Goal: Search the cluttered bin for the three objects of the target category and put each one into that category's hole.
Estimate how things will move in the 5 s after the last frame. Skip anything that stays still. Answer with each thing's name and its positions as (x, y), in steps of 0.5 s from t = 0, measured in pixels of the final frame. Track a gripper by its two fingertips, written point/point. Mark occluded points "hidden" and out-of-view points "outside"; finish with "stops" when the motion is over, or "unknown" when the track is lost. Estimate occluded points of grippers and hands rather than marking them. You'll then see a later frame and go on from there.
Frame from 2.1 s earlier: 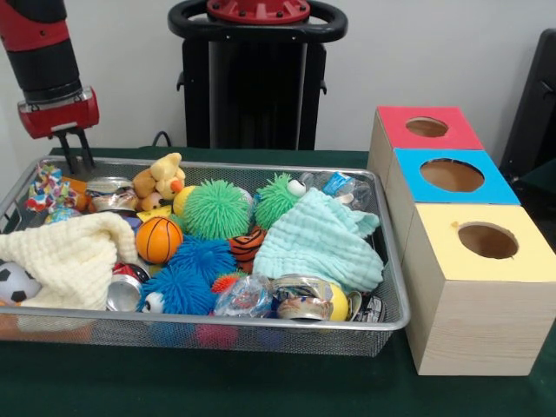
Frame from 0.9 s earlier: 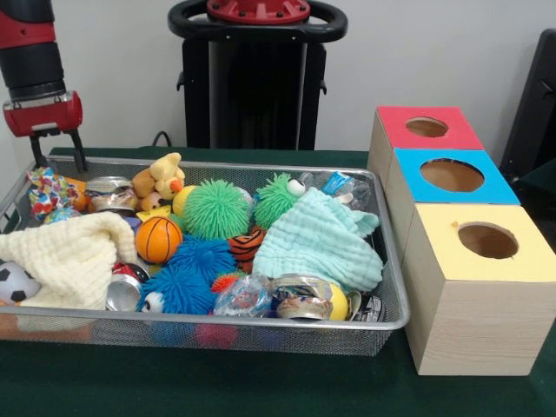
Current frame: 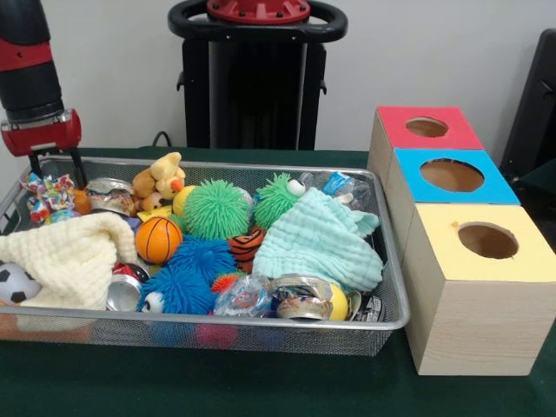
crumpled multicolored paper: (49, 197) (49, 197) (40, 197) (36, 199) stops
gripper: (79, 191)/(51, 196) (75, 188)/(47, 194) (63, 182)/(34, 188) (48, 184)/(32, 187) outside outside outside (12, 187)/outside (104, 171)/(73, 167) (74, 153)/(46, 148) (44, 145)/(21, 139)

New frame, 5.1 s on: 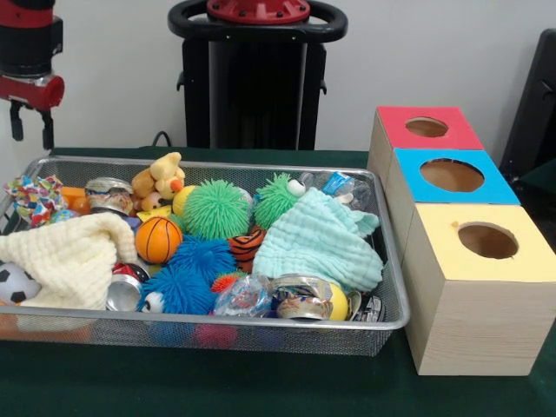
crumpled multicolored paper: (36, 199) (36, 199) (36, 199) (36, 199) (36, 199) (36, 199) (36, 199) (36, 199) (36, 199) (36, 199) (48, 190)
gripper: (43, 147)/(19, 141) (48, 165)/(20, 159) (49, 168)/(21, 162) (30, 175)/(2, 169) (21, 174)/outside (11, 165)/outside (2, 169)/outside (23, 176)/outside (50, 180)/(17, 170) (34, 203)/(0, 194) (19, 225)/outside

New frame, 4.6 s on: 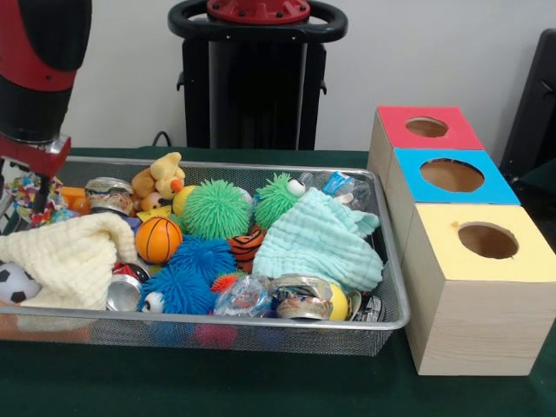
crumpled multicolored paper: (36, 198) (51, 188) (58, 185) (56, 183) (55, 182) (55, 182) (55, 182) (55, 182) (57, 188) stops
gripper: (26, 211)/outside (25, 224)/outside (31, 213)/(0, 203) (26, 180)/outside (11, 151)/outside (25, 153)/outside (58, 160)/(27, 147) (60, 164)/(32, 151) (47, 177)/(20, 165) (52, 179)/(24, 167) (59, 178)/(31, 166)

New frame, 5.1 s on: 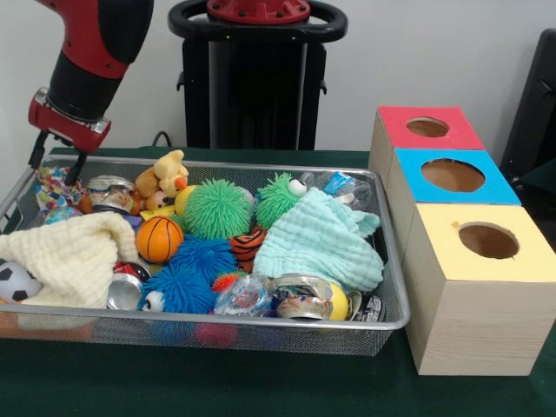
crumpled multicolored paper: (59, 189) (59, 187) (59, 187) (55, 172) (51, 146) (53, 137) (78, 146) (113, 136) (129, 102) (149, 80) (208, 92)
gripper: (62, 179)/(34, 166) (47, 171)/(47, 171) (47, 171)/(47, 171) (43, 158)/(43, 158) (33, 116)/(33, 116) (31, 111)/(31, 111) (70, 125)/(70, 125) (103, 108)/(103, 108) (115, 66)/(115, 66) (142, 43)/(142, 43) (208, 60)/(208, 60)

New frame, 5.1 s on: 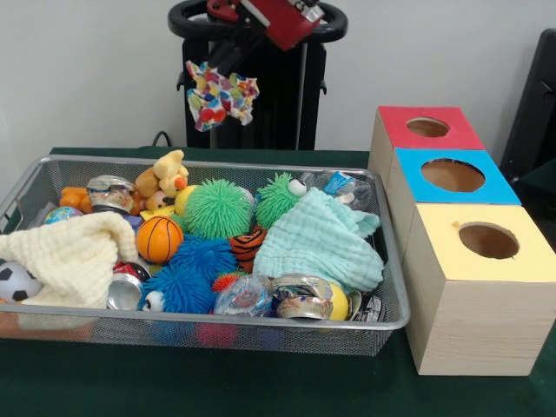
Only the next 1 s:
crumpled multicolored paper: (222, 96) (250, 123) (265, 123)
gripper: (214, 63)/(214, 63) (242, 90)/(242, 90) (261, 89)/(261, 89)

